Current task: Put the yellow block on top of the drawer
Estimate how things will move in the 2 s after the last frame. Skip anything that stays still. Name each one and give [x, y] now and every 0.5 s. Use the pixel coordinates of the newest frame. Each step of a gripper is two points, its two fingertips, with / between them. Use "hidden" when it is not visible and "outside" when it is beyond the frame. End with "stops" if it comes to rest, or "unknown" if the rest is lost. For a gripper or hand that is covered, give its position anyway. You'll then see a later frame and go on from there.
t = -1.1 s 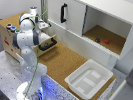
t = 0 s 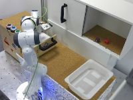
gripper: [40, 35]/[35, 38] [39, 36]/[34, 39] [37, 36]/[35, 37] [33, 29]/[31, 30] [29, 22]/[26, 24]

